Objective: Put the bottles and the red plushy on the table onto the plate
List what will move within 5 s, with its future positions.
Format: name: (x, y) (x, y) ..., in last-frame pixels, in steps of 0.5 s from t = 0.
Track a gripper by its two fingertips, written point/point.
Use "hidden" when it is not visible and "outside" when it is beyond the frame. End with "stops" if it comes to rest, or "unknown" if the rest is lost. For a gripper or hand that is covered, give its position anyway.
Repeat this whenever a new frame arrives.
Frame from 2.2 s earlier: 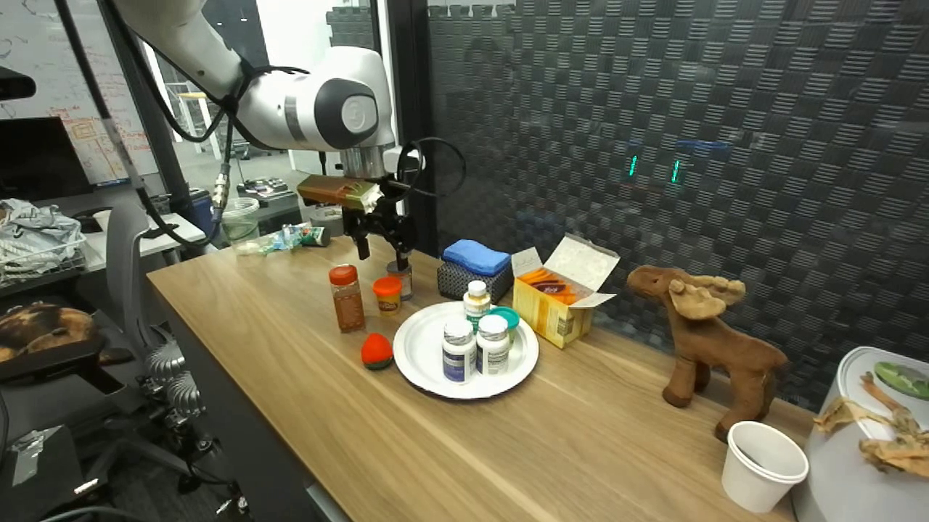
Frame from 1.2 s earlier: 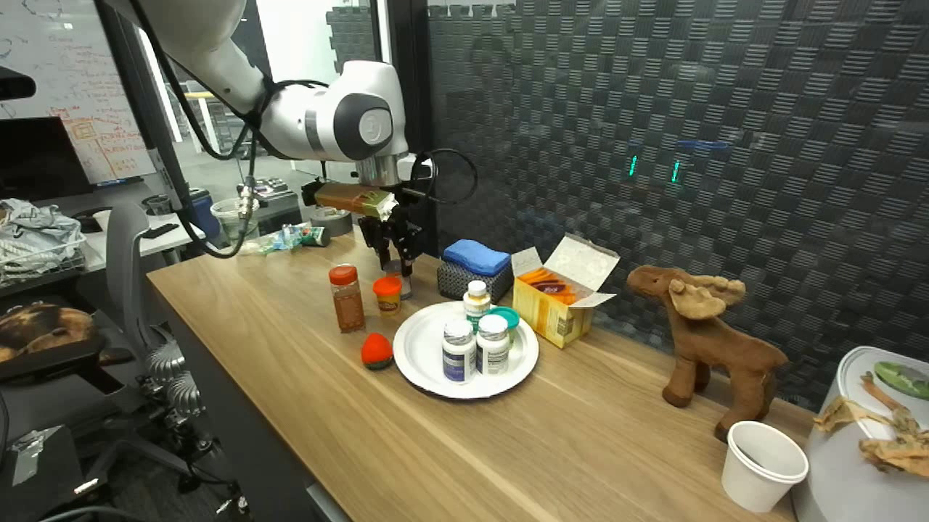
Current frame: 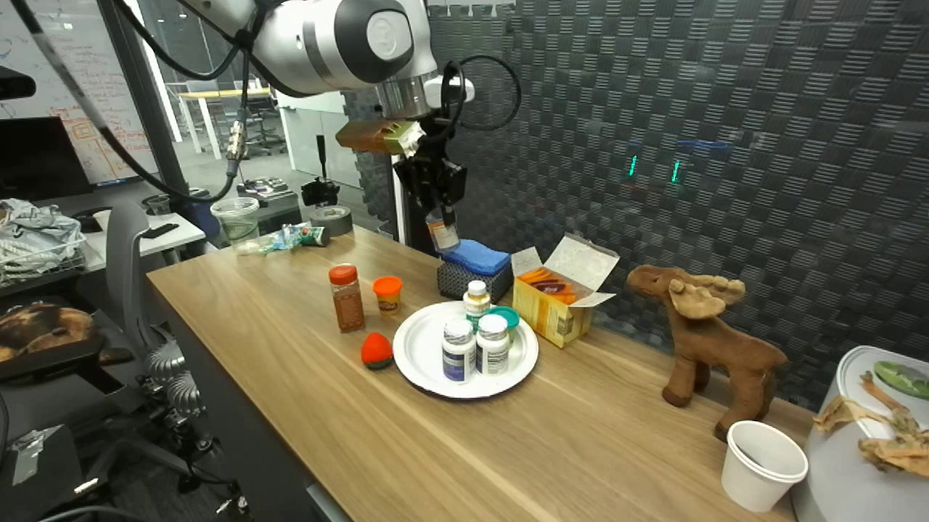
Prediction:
small bottle with gray lid: (441, 228) (443, 264) (437, 284) (430, 303) (425, 319) (425, 330) (426, 335) stops
gripper: (451, 223)/(433, 220) (452, 258)/(434, 252) (446, 299)/(428, 291) (436, 309)/(419, 301) (435, 310)/(418, 301) (433, 324)/(417, 314) (433, 324)/(416, 313) (445, 316)/(411, 295) (435, 282)/(401, 264) (371, 229)/(340, 216) (316, 239)/(285, 226)

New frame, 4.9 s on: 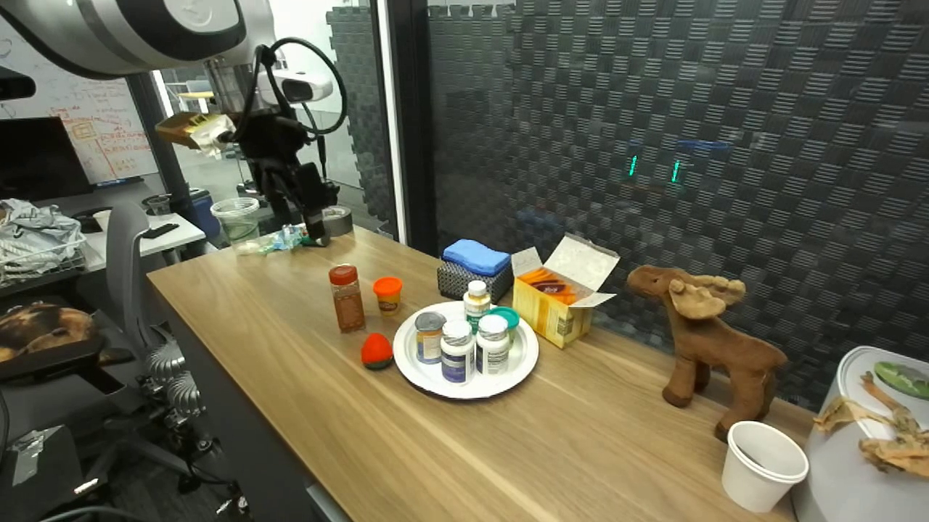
spice bottle with red lid: (347, 299) (347, 299) (347, 299) (347, 299) (347, 299) (347, 299) (351, 295) (390, 253) (428, 244) (461, 257) (465, 271)
gripper: (319, 236)/(288, 224) (320, 261)/(289, 248) (345, 278)/(315, 262) (369, 279)/(342, 264) (364, 280)/(334, 264) (352, 286)/(333, 275) (351, 284)/(335, 276) (388, 237)/(372, 231) (439, 216)/(422, 211) (468, 237)/(450, 230) (471, 252)/(454, 244)

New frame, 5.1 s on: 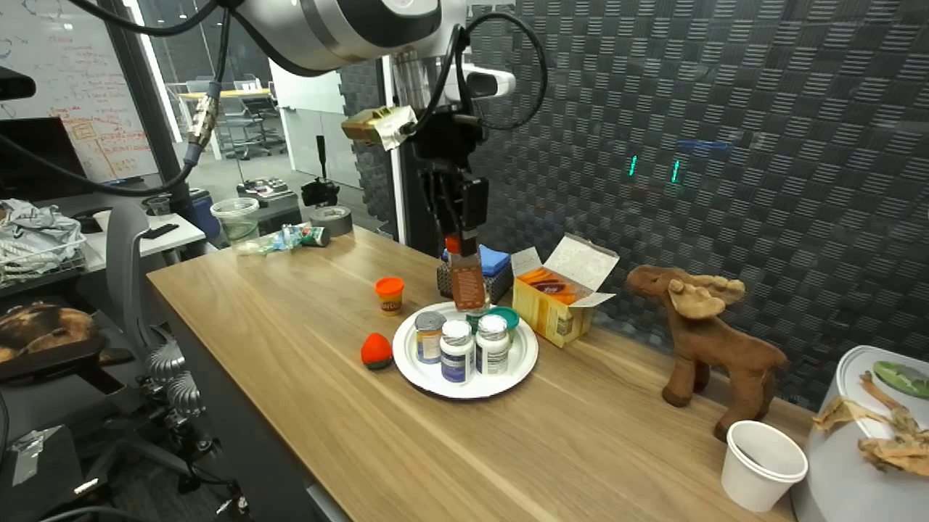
spice bottle with red lid: (464, 273) (454, 278) (451, 281) (452, 279) (453, 282) (460, 283) (461, 287) (461, 293) (460, 299) (462, 308) (462, 319)
gripper: (470, 254)/(453, 245) (460, 263)/(444, 252) (453, 268)/(439, 256) (457, 265)/(442, 254) (459, 268)/(443, 256) (466, 271)/(449, 259) (471, 269)/(453, 257) (470, 279)/(452, 266) (467, 288)/(450, 274) (469, 298)/(451, 284) (469, 312)/(451, 298)

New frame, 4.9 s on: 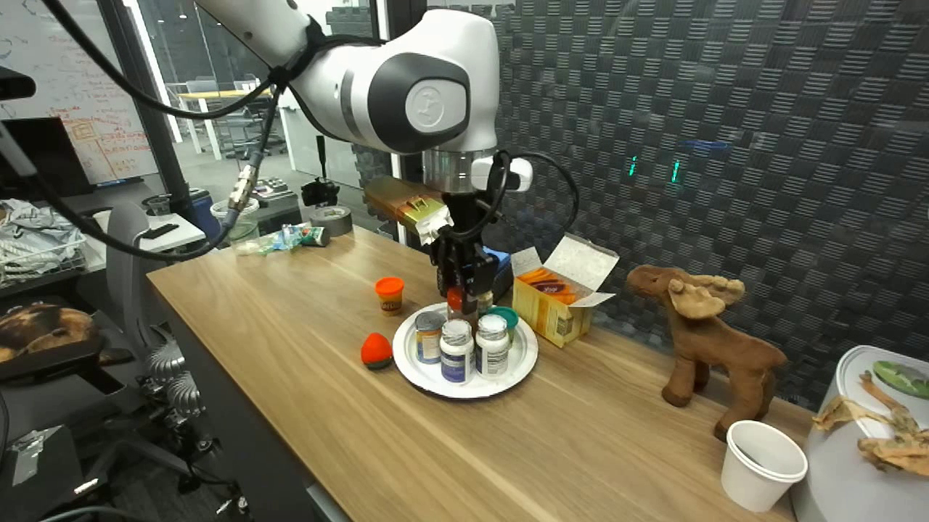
gripper: (469, 312)/(451, 298) (480, 301)/(449, 280) (490, 250)/(447, 235) (404, 222)/(367, 212) (356, 273)/(320, 262) (387, 295)/(352, 285) (423, 286)/(388, 276) (418, 289)/(385, 277) (402, 287)/(370, 274) (398, 290)/(376, 281) (397, 290)/(379, 283)

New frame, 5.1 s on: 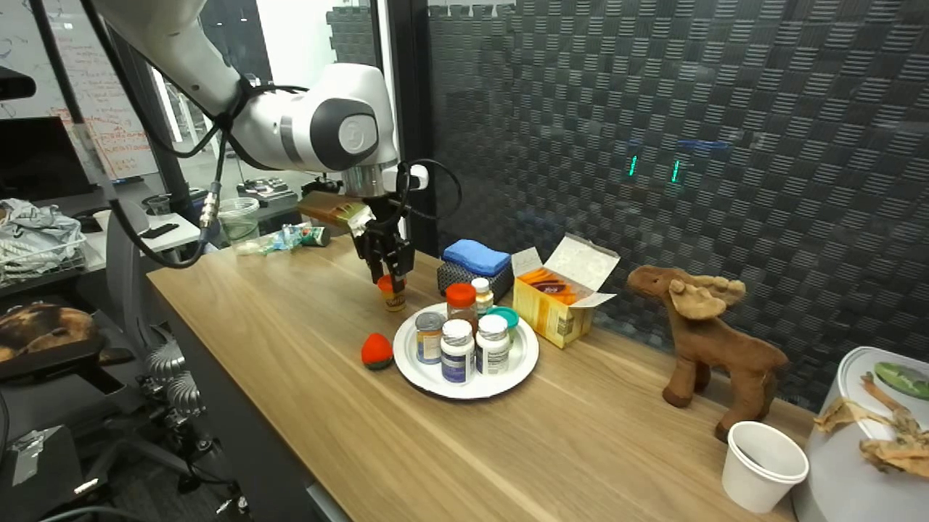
small tub with orange lid: (392, 290) (409, 293) (426, 295) (437, 300) (437, 306) (444, 307) stops
gripper: (399, 290)/(381, 282) (429, 283)/(411, 276) (444, 295)/(429, 287) (443, 297)/(429, 289) (443, 306)/(430, 297) (449, 304)/(436, 295) (458, 290)/(436, 276) (460, 262)/(437, 250) (429, 203)/(405, 197) (347, 206)/(321, 201) (341, 205)/(313, 200)

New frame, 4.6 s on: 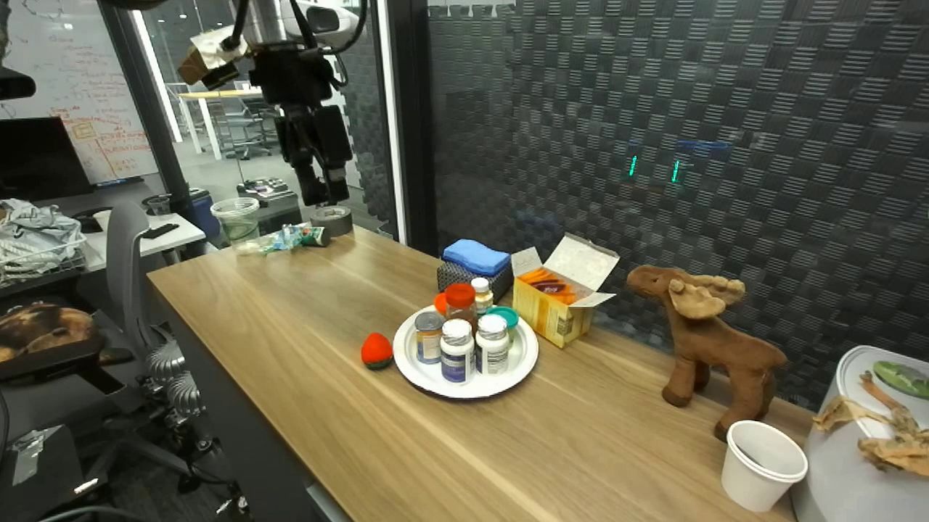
gripper: (342, 199)/(315, 195) (342, 211)/(314, 205) (317, 281)/(297, 262) (349, 347)/(337, 316) (378, 374)/(368, 339) (369, 357)/(364, 338) (362, 350)/(362, 349) (367, 362)/(363, 348) (380, 362)/(373, 335) (390, 357)/(383, 332) (380, 346)/(375, 332)

